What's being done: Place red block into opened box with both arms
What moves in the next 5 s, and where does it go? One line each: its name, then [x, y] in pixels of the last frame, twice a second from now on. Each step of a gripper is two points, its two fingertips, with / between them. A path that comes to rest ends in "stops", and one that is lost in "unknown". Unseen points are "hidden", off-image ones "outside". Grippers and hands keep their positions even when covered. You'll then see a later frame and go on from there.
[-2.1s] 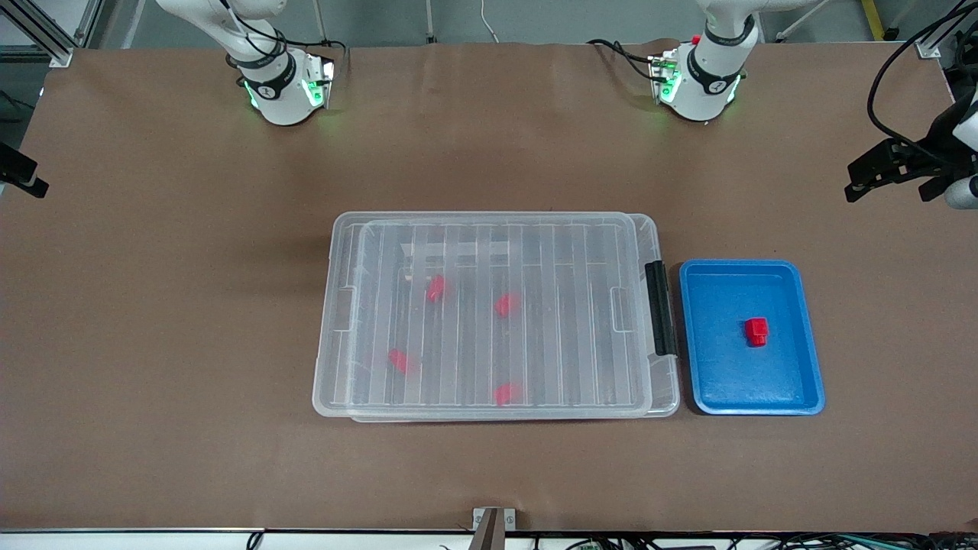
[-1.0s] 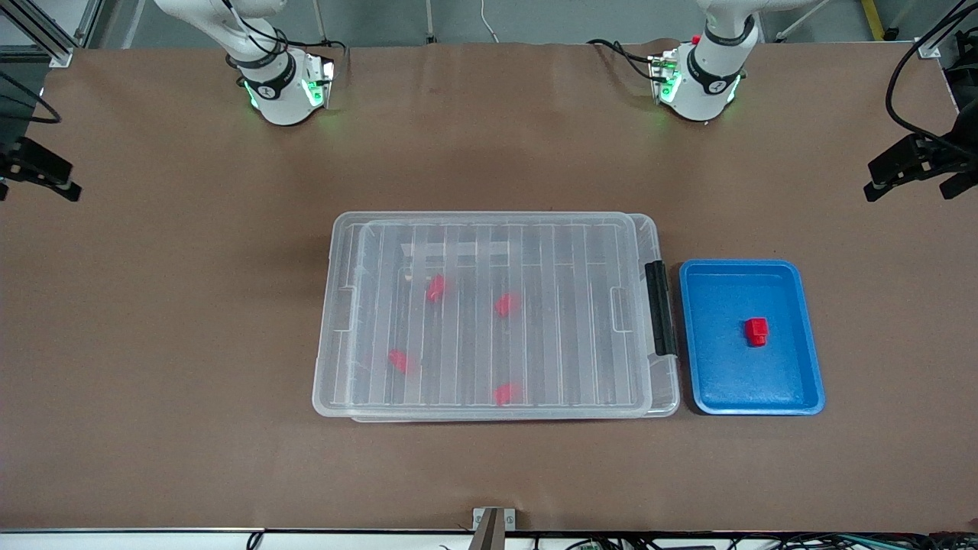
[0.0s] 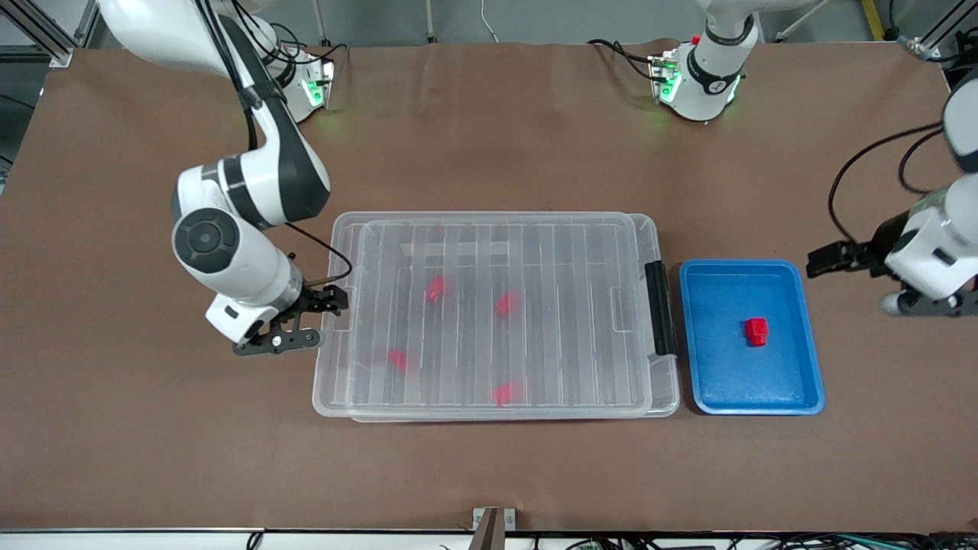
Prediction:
clear plastic lid: [483, 313] [483, 313] [466, 315] [400, 318] [390, 318] stops
red block: [756, 332] [756, 332] [756, 332] [756, 332] [758, 332] [761, 333] [672, 313] hidden hidden [587, 324] [587, 324]
robot's left gripper: [811, 273]/[868, 272] [760, 327]/[807, 326] [747, 341]/[789, 339] [747, 333]/[787, 332] [748, 330]/[764, 330] [757, 331]/[775, 332] [625, 298]/[643, 297] [580, 314]/[596, 312] [568, 321]/[604, 318] [590, 320]/[638, 314] [701, 299]/[762, 288]
robot's right gripper: [288, 317]/[337, 310] [295, 318]/[342, 310] [270, 326]/[318, 316] [199, 331]/[249, 321] [184, 330]/[235, 321] [71, 270]/[136, 272] outside/[47, 176] outside/[54, 184] stops

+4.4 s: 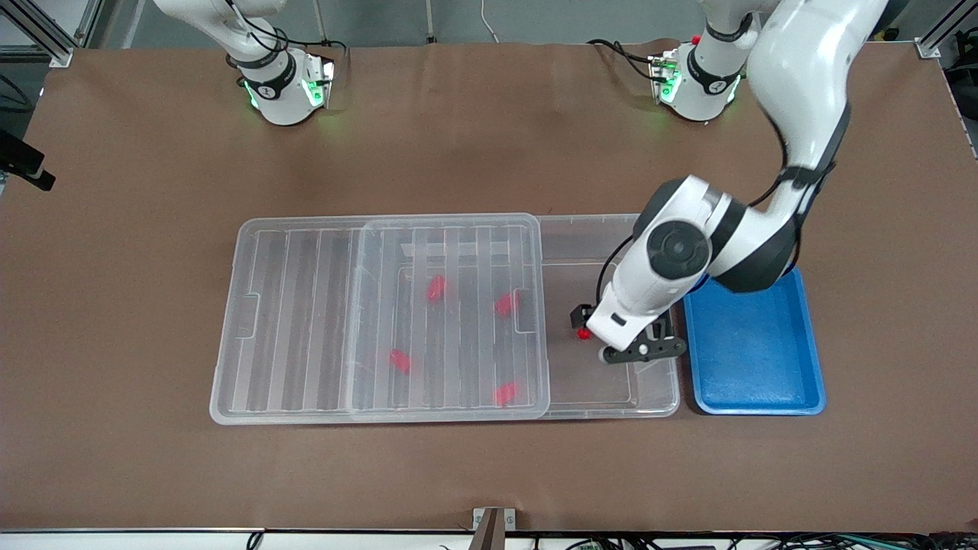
clear plastic lid: [385, 318] [385, 318] [385, 318] [385, 318] [393, 317] [419, 315] [458, 313] [481, 313] stops
robot's left gripper: [585, 325]/[632, 320] [677, 302]/[736, 293] [782, 249]/[852, 240] [818, 187]/[895, 186] [826, 158]/[897, 160] [826, 158]/[897, 159] [827, 159]/[898, 161] [823, 171]/[893, 173] [835, 171]/[905, 172] [842, 169]/[914, 170] [843, 170]/[915, 170]
robot's right gripper: outside/[50, 185] outside/[51, 187] [57, 228]/[96, 223] [181, 310]/[182, 309] [225, 310]/[225, 310] [261, 307]/[262, 307] [303, 300]/[304, 300] [324, 297]/[324, 297] [326, 299]/[327, 298] [181, 304]/[219, 298] [54, 226]/[109, 229]

